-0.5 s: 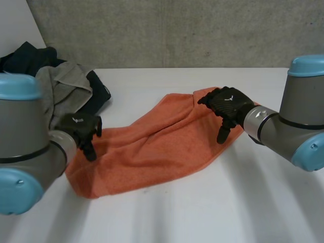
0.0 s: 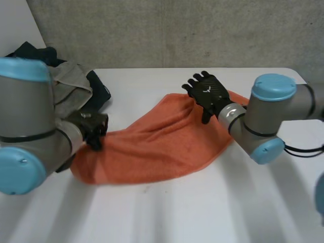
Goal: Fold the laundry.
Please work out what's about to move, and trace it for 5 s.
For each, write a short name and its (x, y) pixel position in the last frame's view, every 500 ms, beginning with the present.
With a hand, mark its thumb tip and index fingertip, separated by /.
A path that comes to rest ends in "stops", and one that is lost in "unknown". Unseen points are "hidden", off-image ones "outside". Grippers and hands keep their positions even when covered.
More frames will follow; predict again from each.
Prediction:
orange towel: (163, 140) (170, 133) (177, 127) (178, 133) (183, 132) (177, 131) (201, 110) (195, 129) (187, 122) (180, 116) (179, 112)
left robot hand: (98, 148)/(103, 135) (92, 130)/(96, 119) (87, 112)/(89, 103) (95, 114)/(98, 104) (95, 117)/(105, 80) (98, 140)/(104, 111) (123, 155)/(136, 118) (105, 106)/(110, 95) (105, 121)/(111, 110) (105, 135)/(111, 124) (101, 126)/(107, 115)
right robot hand: (205, 122)/(183, 87) (230, 116)/(215, 93) (256, 110)/(248, 99) (248, 110)/(238, 98) (258, 113)/(243, 76) (263, 127)/(258, 114) (263, 53)/(256, 35) (267, 73)/(260, 58) (262, 103)/(256, 91) (258, 133)/(252, 124) (254, 151)/(246, 127)

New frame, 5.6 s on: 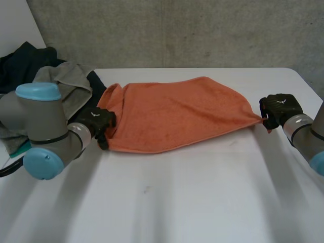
orange towel: (175, 113) (182, 105) (192, 68) (196, 45) (186, 84) (188, 114) (188, 117) (194, 133) (200, 149) (198, 144) (196, 140)
left robot hand: (105, 148)/(114, 125) (103, 136)/(109, 125) outside outside (107, 104)/(117, 90) (106, 143)/(117, 123) (93, 141)/(105, 124) (88, 152)/(101, 138) (90, 164)/(102, 150) (100, 159)/(113, 140) (110, 155)/(124, 129)
right robot hand: (266, 126)/(265, 118) (281, 114)/(279, 108) outside outside (307, 89)/(304, 81) (295, 129)/(292, 123) (300, 132)/(296, 125) (313, 144)/(306, 137) (317, 155)/(308, 144) (302, 151)/(292, 130) (287, 148)/(275, 117)

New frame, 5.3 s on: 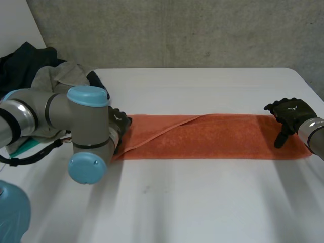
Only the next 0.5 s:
left robot hand: (115, 152)/(130, 123) (97, 123)/(112, 91)

